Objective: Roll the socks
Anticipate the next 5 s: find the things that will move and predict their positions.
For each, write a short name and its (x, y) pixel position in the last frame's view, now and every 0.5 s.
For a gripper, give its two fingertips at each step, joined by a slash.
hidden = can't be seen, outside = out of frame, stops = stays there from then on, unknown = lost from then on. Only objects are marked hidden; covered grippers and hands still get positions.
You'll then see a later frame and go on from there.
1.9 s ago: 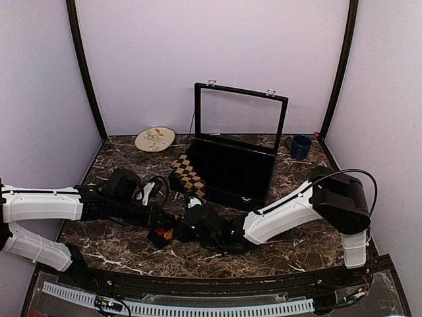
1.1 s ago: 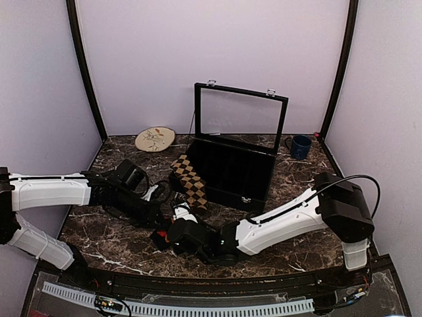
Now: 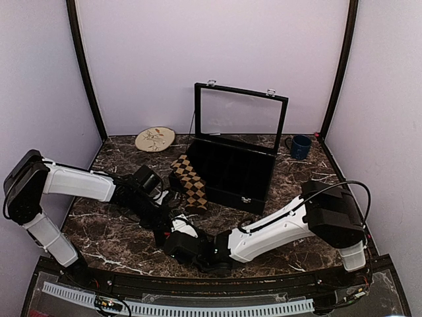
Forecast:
black, red and orange argyle sock: (172, 232) (175, 231) (178, 229) stops
robot's left gripper: (173, 230)/(174, 230) (178, 230)/(178, 229) (182, 228)/(182, 228) (183, 228)/(184, 228) (188, 228)/(188, 228) (187, 229)/(187, 229) (187, 229)/(187, 229) (187, 229)/(187, 229) (187, 228)/(187, 228) (186, 228)/(187, 228) (166, 226)/(171, 225)
robot's right gripper: (180, 237)/(180, 237) (179, 237)/(179, 237) (181, 236)/(181, 236) (182, 237)/(185, 235) (179, 243)/(190, 235) (187, 237)/(204, 229) (198, 221)/(213, 221) (194, 222)/(206, 225) (189, 225)/(199, 228) (191, 226)/(192, 226) (190, 223)/(191, 223)

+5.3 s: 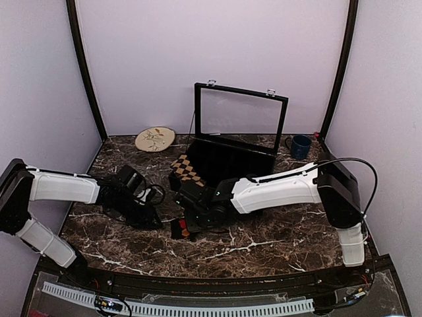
black, red and orange argyle sock: (184, 228) (184, 231) (182, 239) (180, 245) (177, 246) (176, 247) stops
robot's left gripper: (157, 227)/(162, 226) (158, 227)/(164, 225) (155, 222)/(161, 218) (159, 220)/(164, 215) (163, 220)/(167, 216) (167, 222)/(169, 221) (165, 237)/(168, 234) (169, 238)/(172, 235) stops
robot's right gripper: (195, 223)/(196, 223) (192, 228)/(193, 228) (191, 236)/(192, 235) (192, 246)/(193, 245) (181, 246)/(182, 245) (180, 247)/(180, 246) (180, 247)/(180, 246) (178, 248)/(178, 246) (178, 248)/(178, 247) (177, 251)/(183, 241) (183, 253)/(193, 242)

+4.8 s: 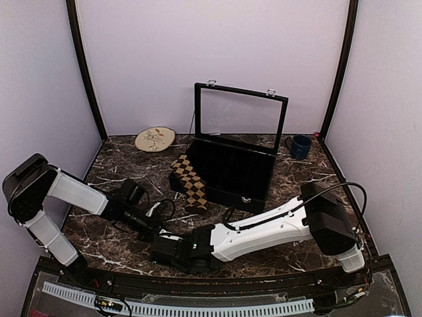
black, red and orange argyle sock: (175, 249) (173, 250) (175, 247) (174, 247) (174, 247) (173, 246) (171, 245) (174, 240) (176, 242) (179, 245) (179, 248)
robot's left gripper: (171, 240)/(172, 239) (172, 237)/(173, 237) (171, 235)/(172, 235) (171, 235)/(172, 234) (172, 235)/(173, 235) (172, 235)/(172, 235) (170, 233)/(174, 233) (165, 227)/(173, 224) (161, 224)/(170, 220) (162, 231)/(170, 227) (165, 239)/(174, 234)
robot's right gripper: (181, 254)/(188, 244) (182, 248)/(195, 235) (184, 232)/(198, 227) (179, 240)/(192, 239) (178, 239)/(189, 241) (180, 242)/(184, 243) (179, 240)/(181, 241) (181, 235)/(183, 234) (181, 246)/(182, 244) (185, 247)/(186, 245) (184, 247)/(185, 246)

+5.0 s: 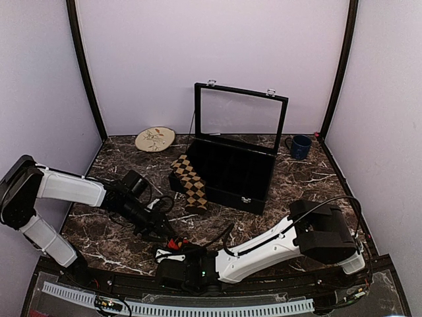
black, red and orange argyle sock: (179, 248) (179, 249) (180, 249) (180, 246) (180, 242) (181, 240) (180, 238) (179, 238) (179, 238) (178, 241) (188, 238)
robot's left gripper: (165, 240)/(174, 234) (174, 242)/(176, 240) (176, 240)/(176, 240) (173, 237)/(174, 237) (174, 234)/(175, 234) (176, 233)/(177, 233) (175, 232)/(176, 232) (175, 232)/(176, 232) (173, 232)/(175, 233) (164, 224)/(172, 224) (159, 213)/(167, 212)
robot's right gripper: (184, 248)/(185, 246) (183, 249)/(184, 247) (184, 250)/(187, 243) (189, 253)/(197, 241) (195, 243)/(209, 232) (188, 231)/(203, 227) (181, 236)/(194, 235) (181, 241)/(187, 241) (180, 240)/(182, 239) (180, 242)/(182, 241) (193, 230)/(195, 229)

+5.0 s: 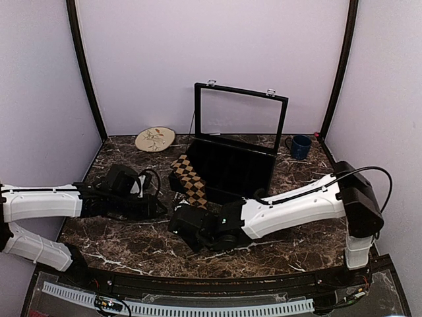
black, red and orange argyle sock: (189, 238) (211, 185) (232, 169) (235, 171) stops
robot's left gripper: (159, 213)/(167, 211) (157, 210)/(165, 208) (156, 206)/(163, 203) (155, 206)/(163, 203) (155, 205)/(163, 203) (155, 205)/(162, 202) (156, 203)/(163, 200) stops
robot's right gripper: (192, 228)/(195, 226) (214, 173)/(216, 172) (233, 160)/(235, 159) (237, 168)/(239, 167) (239, 172)/(241, 171) (241, 174)/(243, 174) (239, 178)/(241, 177) (240, 178)/(241, 177) (239, 179)/(242, 177) (235, 176)/(246, 172) (241, 167)/(252, 163)

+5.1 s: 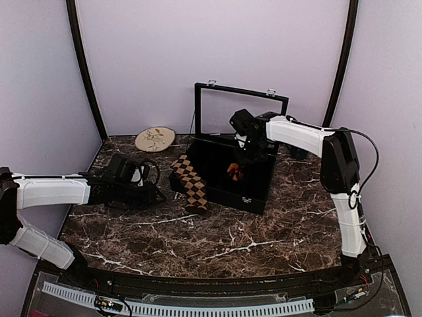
robot's right gripper: (241, 166)/(250, 164) (235, 161)/(238, 161) (233, 166)/(236, 165) (234, 167)/(236, 166) (233, 175)/(236, 174) (229, 163)/(236, 161) (223, 156)/(235, 151) (199, 201)/(212, 196) (197, 215)/(212, 212) (193, 211)/(207, 211) (195, 210)/(201, 211)

